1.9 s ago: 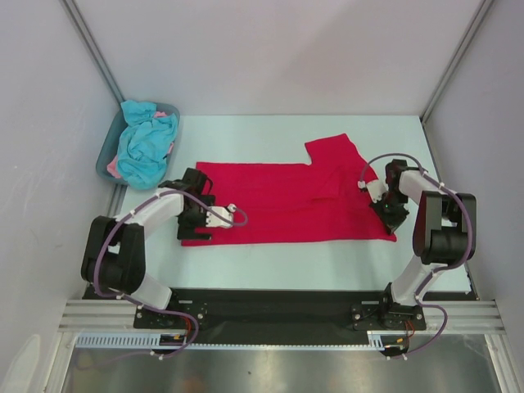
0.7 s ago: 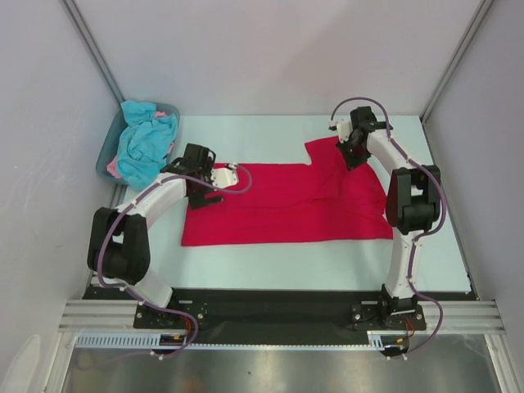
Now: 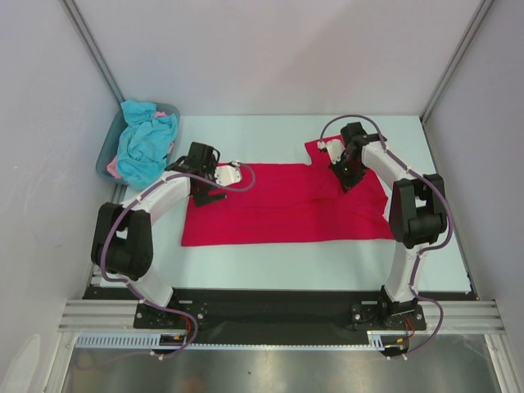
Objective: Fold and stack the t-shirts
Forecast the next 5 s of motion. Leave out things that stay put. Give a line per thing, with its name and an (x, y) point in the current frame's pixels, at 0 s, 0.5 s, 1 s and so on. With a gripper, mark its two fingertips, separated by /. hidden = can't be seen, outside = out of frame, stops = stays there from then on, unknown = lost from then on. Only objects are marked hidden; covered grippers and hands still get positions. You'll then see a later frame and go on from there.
robot's left gripper: (195, 173)/(203, 198) (197, 172)/(205, 197) (199, 170)/(207, 195) (202, 171)/(209, 196) (203, 171)/(210, 196) (205, 170)/(212, 196) stops
robot's right gripper: (344, 192)/(344, 192) (336, 199)/(336, 199) (333, 201)/(333, 201) (324, 190)/(324, 190) (320, 181)/(320, 181) (309, 173)/(309, 173) (312, 179)/(317, 173) (306, 176)/(310, 171) (305, 181)/(309, 177) (308, 182)/(311, 178) (310, 180)/(313, 178)

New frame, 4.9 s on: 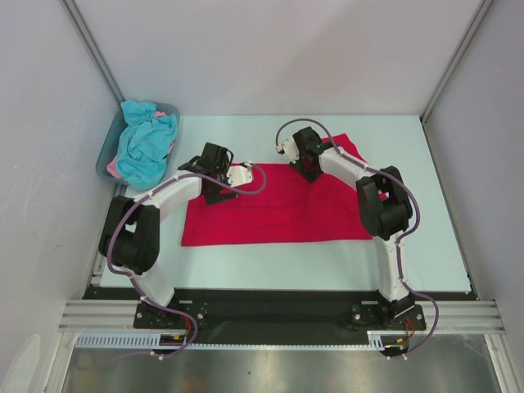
robot's left gripper: (208, 171)/(214, 196) (209, 172)/(215, 197) (211, 170)/(217, 196) (214, 175)/(217, 185) (183, 149)/(202, 166) (196, 144)/(212, 151) (199, 155)/(214, 160) (195, 156)/(208, 160) (194, 158)/(208, 161) (199, 162)/(212, 165) (206, 164)/(206, 164)
robot's right gripper: (311, 180)/(312, 178) (310, 181)/(316, 175) (328, 160)/(334, 154) (362, 164)/(364, 164) (354, 150)/(366, 147) (358, 145)/(370, 141) (357, 150)/(367, 145) (354, 149)/(364, 143) (356, 145)/(367, 139) stops

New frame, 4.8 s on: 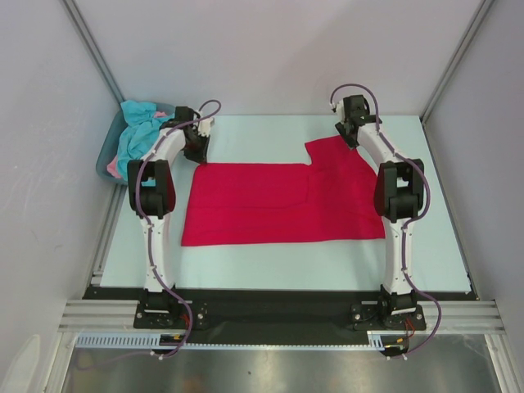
robot's left gripper: (205, 164)/(207, 164) (205, 164)/(205, 164) (197, 159)/(197, 159) (201, 162)/(201, 162) (204, 159)/(204, 159) (204, 157)/(204, 157) stops
robot's right gripper: (355, 145)/(366, 139) (354, 141)/(364, 135) (344, 143)/(357, 140) (356, 138)/(369, 135) (344, 138)/(357, 133) (344, 137)/(354, 133) (337, 140)/(348, 135) (336, 143)/(336, 143) (344, 145)/(344, 145) (351, 130)/(351, 130) (356, 134)/(356, 134)

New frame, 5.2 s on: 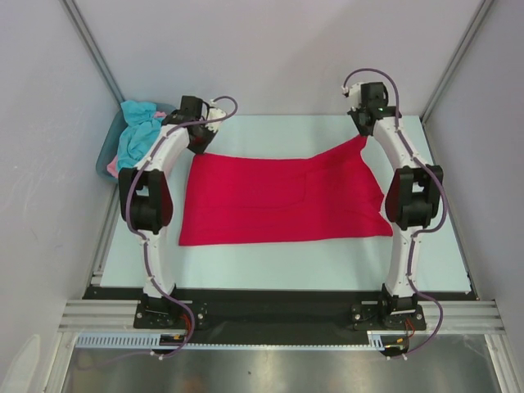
red t-shirt: (284, 197) (283, 198) (280, 197) (279, 200) (280, 203) (280, 207) (280, 212) stops
robot's left gripper: (202, 152)/(202, 152) (197, 155)/(197, 155) (191, 153)/(191, 153) (192, 161)/(192, 161) (190, 167)/(190, 167) (187, 171)/(187, 171) (185, 182)/(185, 182) (185, 190)/(185, 190) (185, 195)/(185, 195) (185, 199)/(185, 199) (185, 200)/(185, 200)
robot's right gripper: (367, 130)/(367, 130) (369, 146)/(369, 146) (371, 148)/(371, 148) (368, 162)/(368, 162) (376, 167)/(376, 167) (379, 180)/(379, 180) (393, 189)/(393, 189) (386, 207)/(386, 207) (380, 208)/(380, 208) (382, 209)/(382, 209) (379, 213)/(379, 213)

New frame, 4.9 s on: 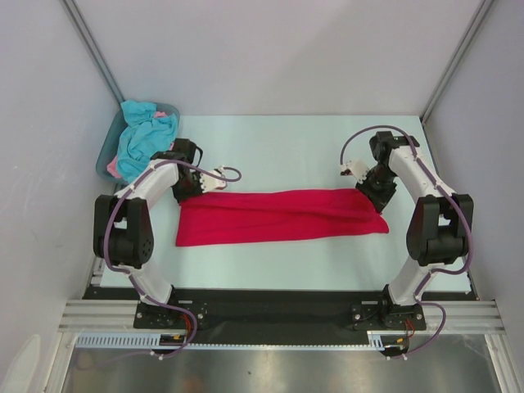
red t-shirt: (280, 215) (281, 215) (282, 215) (282, 215) (282, 215) (282, 215) (282, 215) (282, 214) (282, 205) (282, 194) (282, 191)
robot's left gripper: (185, 199)/(185, 199) (185, 199)/(186, 207) (183, 190)/(184, 204) (189, 183)/(193, 197) (191, 184)/(194, 197) (191, 192)/(194, 204) (193, 196)/(196, 207) (191, 195)/(194, 206) (187, 188)/(190, 197) (188, 171)/(192, 181) (190, 169)/(194, 181)
robot's right gripper: (379, 211)/(379, 211) (378, 220)/(384, 209) (379, 212)/(389, 196) (363, 187)/(371, 180) (364, 184)/(370, 178) (370, 186)/(374, 182) (369, 190)/(373, 187) (369, 190)/(373, 187) (371, 179)/(376, 176) (369, 164)/(373, 160) (365, 163)/(373, 156)

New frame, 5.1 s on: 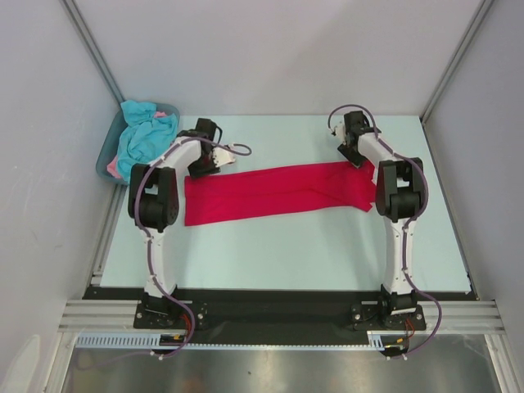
robot's left gripper: (189, 166)/(193, 178) (189, 159)/(193, 174) (194, 167)/(199, 181) (200, 175)/(205, 188) stops
robot's right gripper: (362, 165)/(372, 155) (357, 168)/(367, 158) (353, 179)/(361, 172) (334, 183)/(340, 177) (334, 178)/(334, 178) (332, 179)/(332, 179) (330, 201)/(330, 201) (329, 204)/(333, 196) (352, 169)/(352, 169) (355, 164)/(363, 161) (369, 159)/(377, 157)

